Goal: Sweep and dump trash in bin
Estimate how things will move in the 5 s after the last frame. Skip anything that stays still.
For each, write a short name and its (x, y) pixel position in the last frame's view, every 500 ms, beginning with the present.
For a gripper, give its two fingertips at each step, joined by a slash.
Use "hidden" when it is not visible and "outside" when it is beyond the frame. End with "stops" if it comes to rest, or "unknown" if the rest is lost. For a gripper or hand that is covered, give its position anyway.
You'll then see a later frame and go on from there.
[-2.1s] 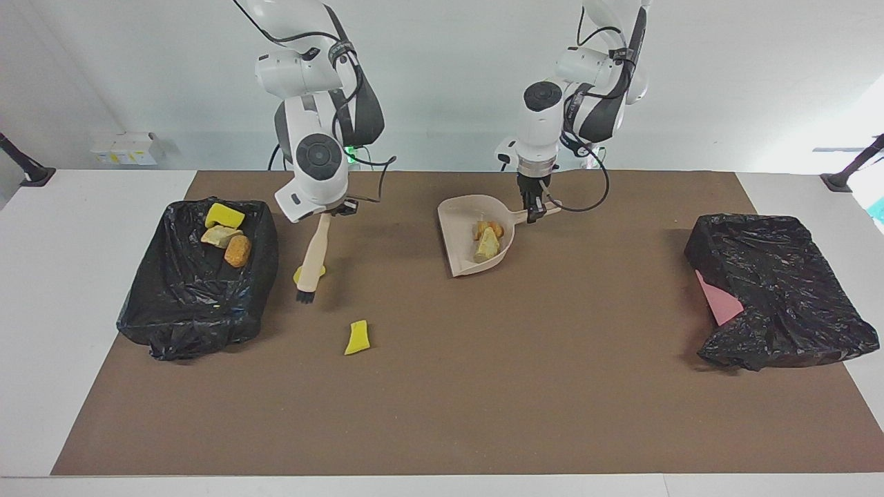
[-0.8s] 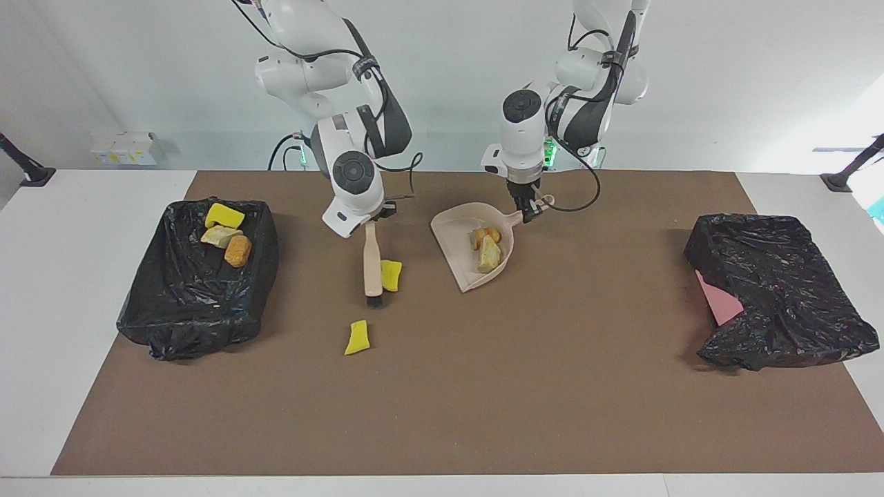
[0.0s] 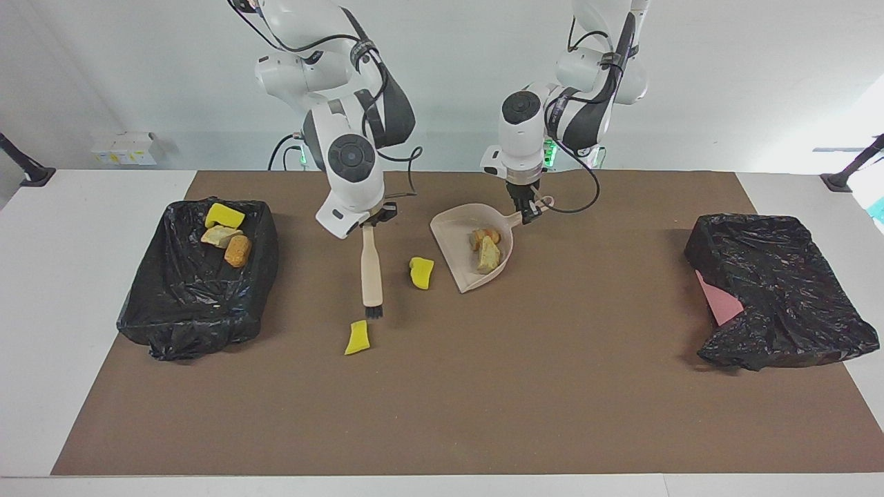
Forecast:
beige hand brush: (370, 271) (358, 281) (323, 323) (386, 298) (402, 281) (421, 254) (397, 238) (397, 235) (416, 221) (459, 199) (459, 200)
beige dustpan: (477, 243) (475, 244) (472, 248) (455, 251) (454, 251) (454, 253) (459, 260) (477, 262) (542, 260) (649, 248) (719, 238)
yellow sponge piece: (421, 272) (421, 272) (421, 272) (415, 275) (423, 257) (434, 236) (440, 240) (457, 241) (519, 236) (625, 221) (690, 211)
yellow sponge wedge: (358, 338) (358, 338) (358, 338) (402, 303) (418, 283) (439, 256) (439, 265) (455, 266) (516, 260) (622, 246) (691, 236)
pale bread chunk: (488, 255) (488, 255) (488, 259) (468, 262) (467, 262) (466, 264) (471, 273) (488, 275) (552, 276) (659, 268) (732, 256)
small golden croissant: (485, 237) (485, 239) (484, 243) (464, 246) (463, 246) (463, 246) (469, 255) (487, 257) (551, 257) (658, 248) (723, 235)
robot's left gripper: (520, 214)/(526, 223) (518, 215)/(524, 223) (510, 217)/(516, 224) (497, 219)/(503, 227) (496, 219)/(502, 226) (494, 224)/(500, 232) (507, 234)/(512, 242) (561, 239)/(567, 249) (626, 235)/(632, 246) (717, 232)/(724, 243) (810, 208)/(820, 218)
robot's right gripper: (350, 231)/(361, 230) (314, 263)/(325, 261) (327, 279)/(338, 278) (369, 253)/(379, 251) (401, 208)/(410, 205) (389, 202)/(399, 199) (383, 191)/(393, 189) (386, 183)/(396, 182) (424, 174)/(434, 173) (449, 160)/(458, 159) (452, 166)/(461, 165)

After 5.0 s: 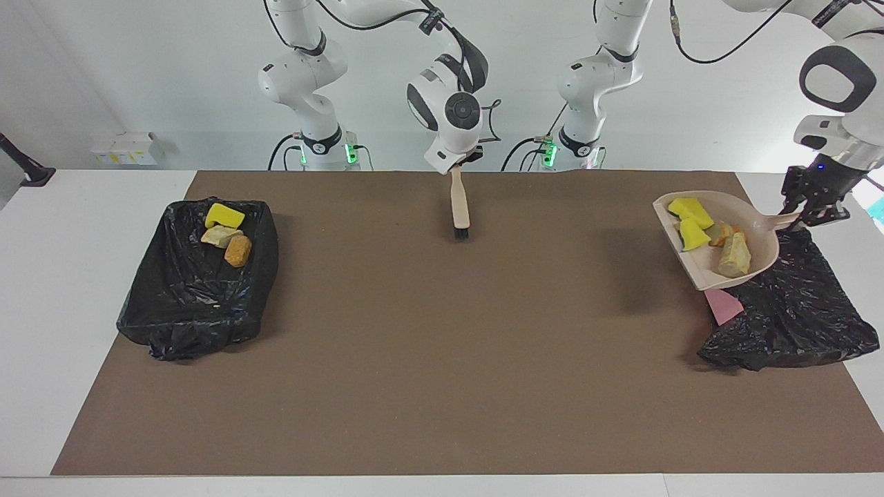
beige dustpan: (720, 237) (773, 232) (819, 242) (845, 230) (798, 225) (699, 235) (618, 249) (534, 268) (481, 280) (449, 300) (445, 304)
yellow sponge piece: (691, 211) (738, 207) (780, 220) (766, 243) (757, 251) stops
yellow sponge wedge: (692, 236) (744, 232) (781, 247) (752, 264) (738, 269) stops
pale bread chunk: (733, 255) (789, 247) (821, 264) (779, 294) (760, 305) stops
small golden croissant: (724, 235) (780, 225) (825, 234) (807, 270) (797, 284) stops
robot's left gripper: (811, 207)/(821, 218) outside outside outside outside (765, 181)/(774, 192) (641, 204)/(651, 214) (537, 220)/(549, 225) (470, 234)/(482, 235) (442, 258)/(463, 259) (481, 269)/(521, 269)
robot's right gripper: (452, 166)/(461, 165) (451, 168)/(459, 168) (451, 168)/(460, 168) (449, 170)/(465, 169) (430, 200)/(460, 200) (364, 229)/(402, 234) (276, 205)/(319, 212) (231, 176)/(279, 186) (220, 160)/(267, 170) stops

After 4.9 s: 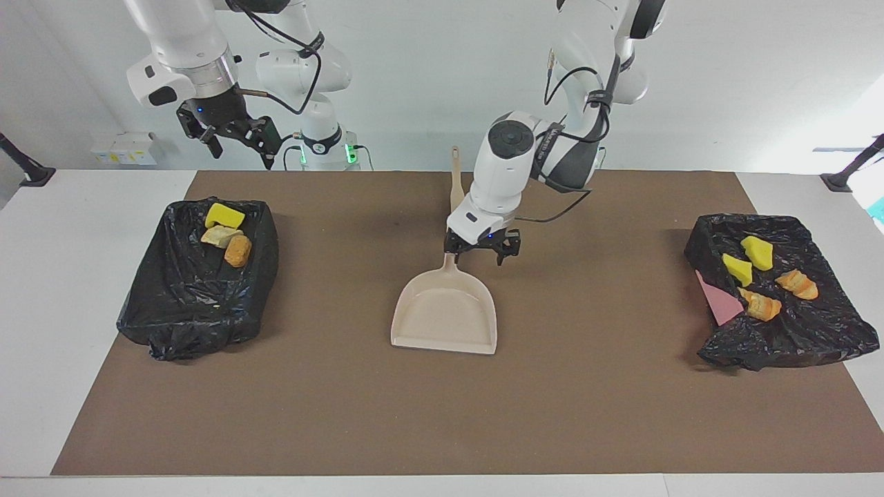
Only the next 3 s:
robot's left gripper: (460, 261)/(499, 263) (539, 284)/(580, 283) (628, 277)/(674, 282) (684, 237)/(732, 238) (691, 184)/(738, 182) (690, 180)/(738, 178) (684, 178)/(732, 177)

